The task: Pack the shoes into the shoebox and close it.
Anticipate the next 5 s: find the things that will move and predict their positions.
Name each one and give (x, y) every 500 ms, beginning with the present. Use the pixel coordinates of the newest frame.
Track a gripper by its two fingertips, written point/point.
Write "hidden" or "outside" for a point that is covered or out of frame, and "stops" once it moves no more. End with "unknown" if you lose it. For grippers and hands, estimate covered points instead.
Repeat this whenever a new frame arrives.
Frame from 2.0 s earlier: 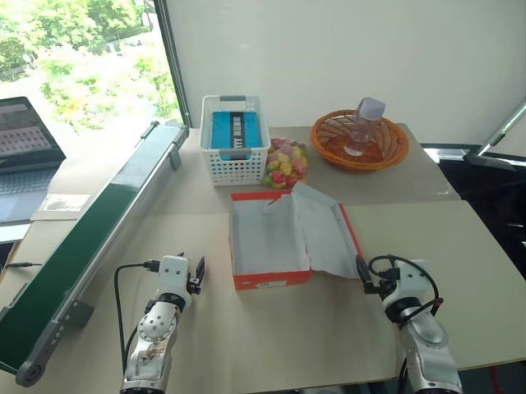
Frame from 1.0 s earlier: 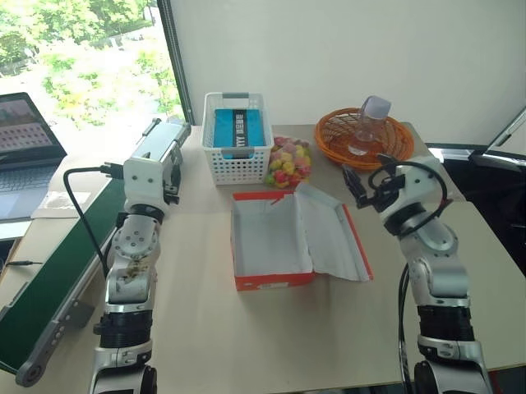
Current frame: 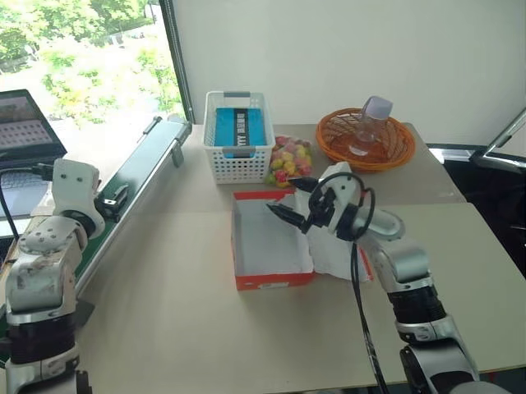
cream shoe: hidden (99, 111) (148, 135) (131, 156) (105, 188) (102, 202) (118, 199) (225, 154) (257, 145) (267, 146) (266, 144)
left gripper: (99, 180)/(127, 185) (95, 181)/(124, 185) (109, 185)/(136, 191) (82, 191)/(108, 195) (87, 188)/(110, 193) (99, 186)/(115, 191) (118, 182)/(125, 183) (217, 142)/(225, 140) (250, 132)/(259, 129) (260, 132)/(268, 130) (259, 131)/(267, 128)
right gripper: (266, 204)/(288, 181) (265, 204)/(286, 181) (261, 217)/(279, 192) (249, 224)/(266, 198) (248, 228)/(265, 200) (251, 228)/(269, 199) (256, 227)/(272, 199) (270, 178)/(290, 174) (286, 138)/(292, 149) (276, 136)/(283, 148) (285, 133)/(291, 144)

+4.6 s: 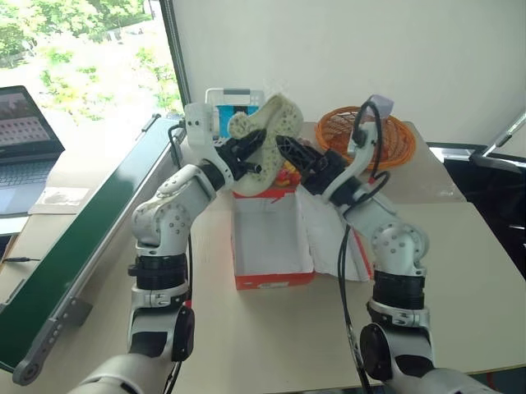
cream shoe: (265, 146) (266, 144) (267, 142) (275, 145) (281, 148) (281, 157) (287, 189) (296, 238) (296, 239) (292, 241) (284, 242)
cream shoe: hidden hidden hidden hidden hidden hidden hidden hidden hidden (130, 93) (150, 130)
red shoebox with hinged lid: (294, 237) (294, 237) (294, 237) (294, 237) (294, 237) (294, 237) (294, 237) (306, 237) (308, 235) (304, 238) (298, 238)
left gripper: (258, 132)/(266, 129) (259, 131)/(267, 128) (260, 130)/(268, 127) (268, 132)/(275, 131) (266, 133)/(281, 135) (247, 137)/(275, 145) (229, 161)/(251, 175) (240, 176)/(262, 190) (237, 178)/(259, 193) (232, 181)/(255, 197) (195, 190)/(224, 207)
right gripper: (276, 136)/(283, 147) (287, 132)/(293, 143) (298, 128)/(302, 140) (292, 131)/(297, 142) (287, 132)/(293, 144) (288, 139)/(294, 150) (288, 172)/(293, 176) (291, 222)/(296, 218) (290, 224)/(294, 215) (285, 224)/(287, 199) (271, 211)/(290, 186)

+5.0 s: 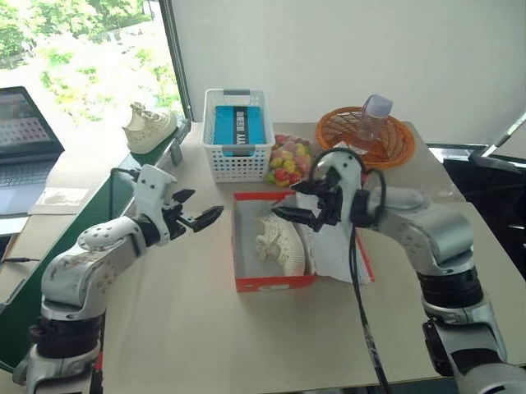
cream shoe: (150, 130) (128, 156) (107, 182) (107, 189) (114, 187) (171, 145) (255, 108) (294, 133) (293, 143) (303, 165) (300, 176)
left gripper: (195, 190)/(224, 207) (132, 201)/(165, 211) (68, 212)/(105, 216) (79, 211)/(109, 217) (104, 200)/(132, 206) (161, 162)/(187, 167) (244, 131)/(269, 137) (280, 155)/(307, 163) (265, 158)/(294, 170) (219, 153)/(249, 169) (200, 157)/(230, 172)
right gripper: (271, 211)/(290, 186) (259, 215)/(276, 189) (246, 219)/(261, 192) (246, 218)/(261, 191) (249, 206)/(265, 182) (265, 157)/(281, 152) (305, 109)/(312, 131) (307, 124)/(312, 137) (309, 134)/(314, 145) (316, 151)/(320, 158) (307, 160)/(313, 165)

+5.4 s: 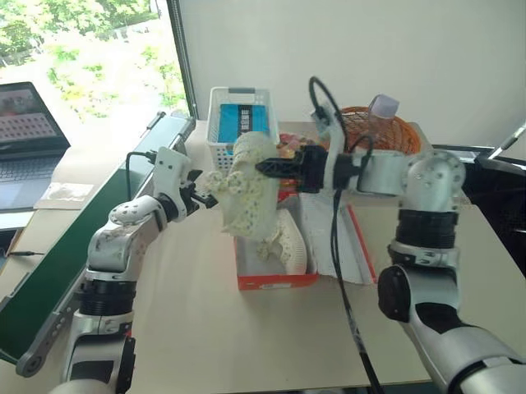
cream shoe: (284, 242) (284, 242) (289, 242) (297, 241) (304, 240) (311, 239) (309, 237) (313, 237) (307, 237) stops
cream shoe: (248, 187) (251, 215) (257, 230) (267, 239) (277, 249) (283, 250) (280, 247) (285, 248) (279, 247) stops
red shoebox with hinged lid: (298, 238) (298, 238) (299, 238) (302, 237) (305, 237) (309, 236) (307, 234) (313, 233) (307, 233) (303, 232) (309, 224)
left gripper: (202, 171)/(231, 188) (201, 186)/(226, 207) (204, 204)/(223, 231) (211, 213)/(226, 244) (217, 223)/(229, 258) (222, 227)/(233, 262) (227, 227)/(237, 263) (236, 210)/(243, 246) (244, 203)/(249, 239) (242, 197)/(248, 233) (235, 199)/(240, 236)
right gripper: (255, 167)/(261, 171) (258, 196)/(263, 199) (263, 215)/(268, 214) (274, 230)/(279, 225) (285, 246)/(289, 236) (278, 240)/(288, 225) (268, 220)/(285, 205) (367, 225)/(379, 218) (364, 269)/(372, 273) (355, 269)/(359, 276) (371, 231)/(375, 229)

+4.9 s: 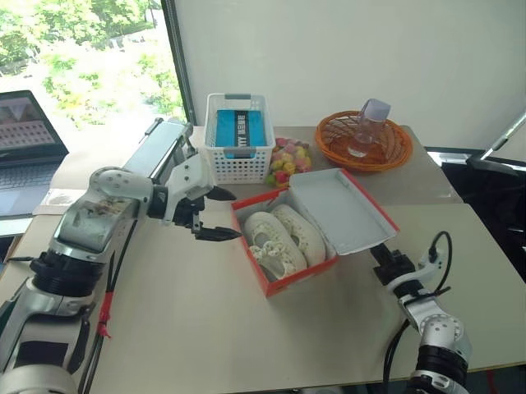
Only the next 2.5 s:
red shoebox with hinged lid: (309, 227) (309, 216) (290, 232) (285, 240) stops
left gripper: (237, 198)/(242, 235) (227, 205)/(232, 241) (217, 194)/(227, 228) (215, 188)/(227, 222) (220, 192)/(235, 225) (227, 198)/(245, 230)
right gripper: (369, 240)/(373, 239) (377, 191)/(381, 190) (310, 169)/(315, 168) (262, 219)/(267, 216) (286, 233)/(297, 218) (326, 234)/(343, 205)

